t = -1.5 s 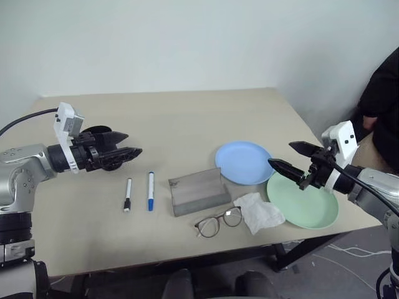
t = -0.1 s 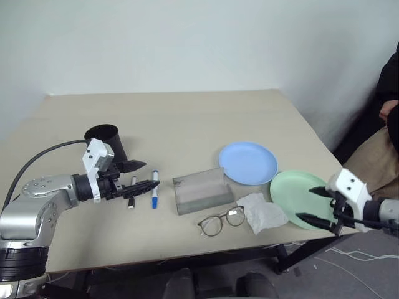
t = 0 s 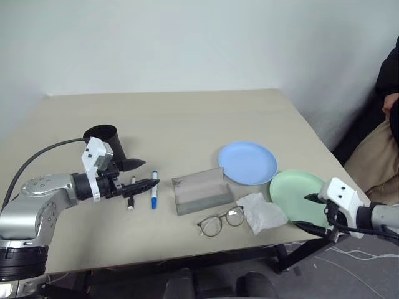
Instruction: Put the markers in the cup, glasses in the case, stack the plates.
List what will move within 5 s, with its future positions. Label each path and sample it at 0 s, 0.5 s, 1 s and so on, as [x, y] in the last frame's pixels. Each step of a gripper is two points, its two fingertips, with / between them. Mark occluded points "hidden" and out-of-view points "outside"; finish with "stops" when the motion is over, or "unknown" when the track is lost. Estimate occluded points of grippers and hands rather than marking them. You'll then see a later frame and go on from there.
green plate: [305, 199] [307, 197] [308, 194] [307, 185] [287, 161] [257, 157] [249, 160] stops
left gripper: [146, 162]/[160, 181] [145, 160]/[159, 178] [143, 158]/[159, 176] [143, 155]/[159, 173] [144, 153]/[159, 171] [142, 155]/[159, 173] [141, 156]/[158, 173] [143, 155]/[159, 173] [146, 154]/[162, 171] stops
right gripper: [304, 197]/[292, 222] [304, 202]/[296, 219] [304, 207]/[299, 216] [303, 202]/[299, 206] [284, 177]/[281, 182] [257, 172]/[254, 178] [250, 170]/[248, 187] [251, 166]/[247, 192] [258, 181]/[252, 206] [259, 194]/[253, 218] [258, 198]/[253, 218]

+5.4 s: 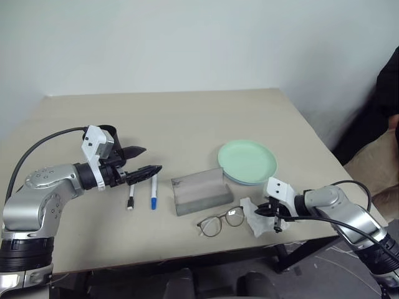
white tissue: [264, 217] [277, 185] [261, 172] [244, 159] stops
eyeglasses: [221, 221] [221, 221] [221, 221] [221, 221] [221, 221] [221, 221] [221, 221] [222, 221] [224, 222] [221, 195] [207, 187]
left gripper: [147, 149]/[162, 167] [147, 149]/[163, 166] [156, 149]/[171, 167] [164, 150]/[178, 168] [193, 174]/[200, 198] [211, 200]/[214, 226] [219, 208]/[221, 228] [225, 212]/[228, 225] [228, 216]/[230, 221] [222, 190]/[223, 193] [208, 182]/[209, 185]
right gripper: [257, 206]/[254, 211] [274, 173]/[271, 177] [263, 157]/[257, 163] [252, 141]/[244, 149] [268, 150]/[258, 173] [270, 156]/[261, 181] [270, 157]/[260, 181] [270, 157]/[259, 181] [269, 157]/[258, 181] stops

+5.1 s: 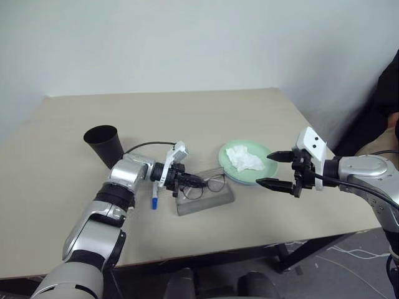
eyeglasses: [203, 186] [204, 191] [204, 196] [204, 196] [204, 196] hidden hidden hidden hidden hidden hidden
left gripper: [204, 182]/[206, 184] [205, 178]/[207, 186] [206, 174]/[208, 187] [202, 174]/[203, 181] [198, 180]/[199, 183] [188, 176]/[188, 178] [171, 159]/[171, 161] [144, 158]/[152, 166] [135, 162]/[148, 172] [129, 174]/[145, 182] [130, 179]/[143, 185]
right gripper: [266, 156]/[256, 181] [266, 156]/[256, 181] [266, 156]/[256, 181] [266, 156]/[255, 180] [266, 155]/[254, 180] [265, 154]/[254, 179] [265, 153]/[254, 177] [261, 152]/[251, 176] [256, 152]/[248, 177] stops

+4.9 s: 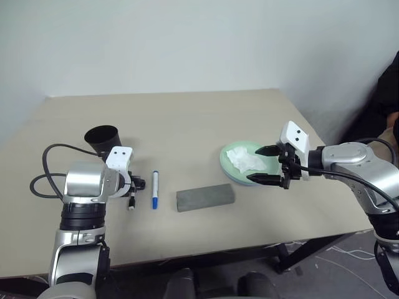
black-capped marker: [132, 194] [133, 194] [153, 146] [99, 90] [94, 107] [102, 119] hidden hidden hidden hidden hidden
blue-capped marker: [155, 190] [155, 190] [155, 190] [155, 190] [155, 190] [155, 190] [155, 190] [155, 190] [155, 190] [152, 191] [147, 192]
left gripper: [130, 178]/[145, 184] [132, 184]/[138, 185] [154, 134]/[159, 136] [91, 77]/[99, 77] [86, 93]/[93, 93] [93, 104]/[101, 105] [94, 110]/[109, 109] [123, 127]/[138, 131] [141, 159]/[155, 164] [145, 173]/[156, 176] [147, 181]/[153, 182]

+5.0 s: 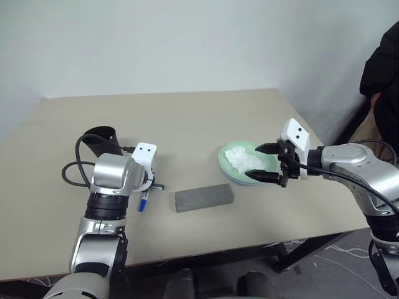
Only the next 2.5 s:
blue-capped marker: [147, 192] [155, 174] [124, 109] [107, 107] [103, 121] hidden
left gripper: [147, 181]/[153, 182] [158, 161]/[164, 163] [119, 96]/[127, 96] [100, 93]/[108, 93] [95, 108]/[104, 108] [95, 108]/[125, 111]

